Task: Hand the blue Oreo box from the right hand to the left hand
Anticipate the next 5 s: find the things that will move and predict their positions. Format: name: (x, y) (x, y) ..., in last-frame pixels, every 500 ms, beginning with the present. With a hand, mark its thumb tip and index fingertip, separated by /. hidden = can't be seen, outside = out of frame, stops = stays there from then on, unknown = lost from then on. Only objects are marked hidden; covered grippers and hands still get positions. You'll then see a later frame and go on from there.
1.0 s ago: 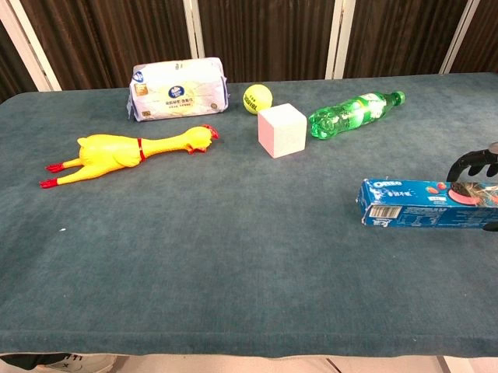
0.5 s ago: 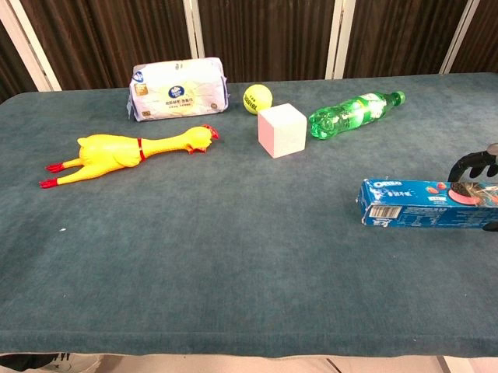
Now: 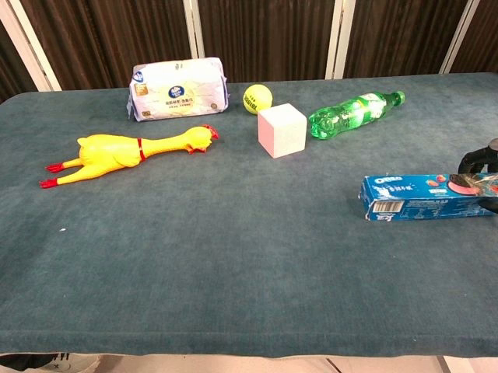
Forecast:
blue Oreo box: (438, 197) (405, 176) (290, 173) (188, 182) (115, 174) (105, 173) (105, 170) (94, 167) (72, 165) (38, 162) (28, 200)
left robot hand: outside outside (0, 194)/(44, 85) (33, 205)/(82, 96) (69, 221)/(123, 115) (91, 208)/(127, 141) (94, 199)/(124, 143) (83, 197)/(110, 143) (55, 195)/(81, 143) (9, 194)/(31, 144) (0, 224)/(20, 181)
right robot hand: (478, 203)/(459, 178) (444, 182)/(426, 155) (333, 173)/(314, 147) (240, 179)/(223, 150) (178, 174)/(165, 142) (169, 170)/(156, 138) (170, 165)/(157, 135) (178, 151)/(148, 94) (261, 124)/(240, 42) (438, 82)/(455, 20) outside

